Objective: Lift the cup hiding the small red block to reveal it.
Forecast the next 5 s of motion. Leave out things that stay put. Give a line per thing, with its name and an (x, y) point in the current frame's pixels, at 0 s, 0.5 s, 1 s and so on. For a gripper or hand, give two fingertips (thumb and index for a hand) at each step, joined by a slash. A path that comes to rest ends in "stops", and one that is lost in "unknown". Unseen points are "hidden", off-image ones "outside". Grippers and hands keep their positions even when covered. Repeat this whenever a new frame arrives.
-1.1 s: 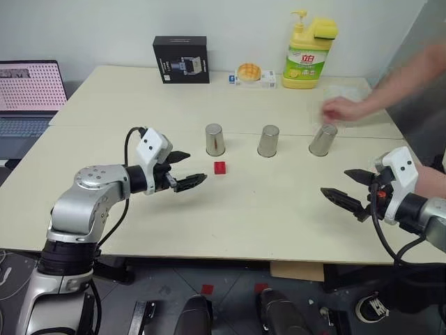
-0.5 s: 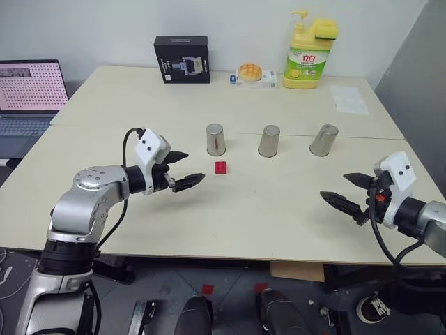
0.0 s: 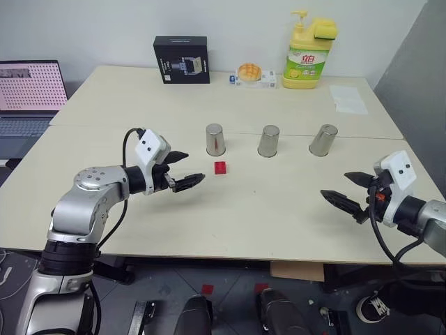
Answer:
small red block: (220, 167) (220, 167) (220, 167) (220, 167) hidden hidden hidden hidden hidden hidden (260, 149)
steel cup: (215, 140) (215, 140) (215, 137) (214, 134) (227, 152) (264, 143) (262, 143) (261, 143) (261, 140) (264, 131) (268, 121)
steel cup: (268, 141) (268, 141) (268, 141) (268, 141) (255, 140) (201, 138) stops
left gripper: (188, 155)/(205, 175) (191, 158)/(207, 179) (191, 159)/(207, 180) (190, 158)/(207, 179) (190, 157)/(206, 177) (190, 155)/(206, 175) (191, 157)/(208, 177) (201, 162)/(221, 180) (199, 160)/(221, 177) (199, 157)/(220, 175) (199, 154)/(219, 173)
right gripper: (344, 174)/(321, 191) (348, 171)/(324, 187) (348, 170)/(324, 186) (347, 171)/(323, 187) (347, 171)/(323, 187) (344, 173)/(320, 189) (324, 170)/(302, 186) (284, 146)/(263, 157) (270, 134)/(252, 146) (275, 121)/(256, 132) (279, 109)/(260, 118)
hand on the left: outside outside (346, 95)/(339, 86) (221, 136)/(208, 125) (229, 160)/(208, 154) outside (337, 143)/(314, 136) (346, 136)/(328, 126) outside outside outside
hand on the right: outside outside outside (401, 138)/(398, 146) (259, 135)/(245, 141) (220, 129)/(207, 133) (316, 117)/(306, 121) (429, 167)/(431, 177) outside outside outside

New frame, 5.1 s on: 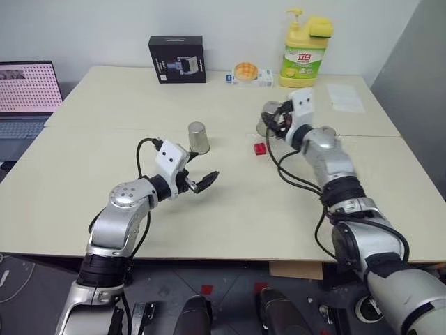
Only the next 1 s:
steel cup: (269, 119) (284, 138) (289, 147)
right gripper: (280, 107)/(261, 115) (303, 138)/(283, 149) (314, 156)/(293, 169)

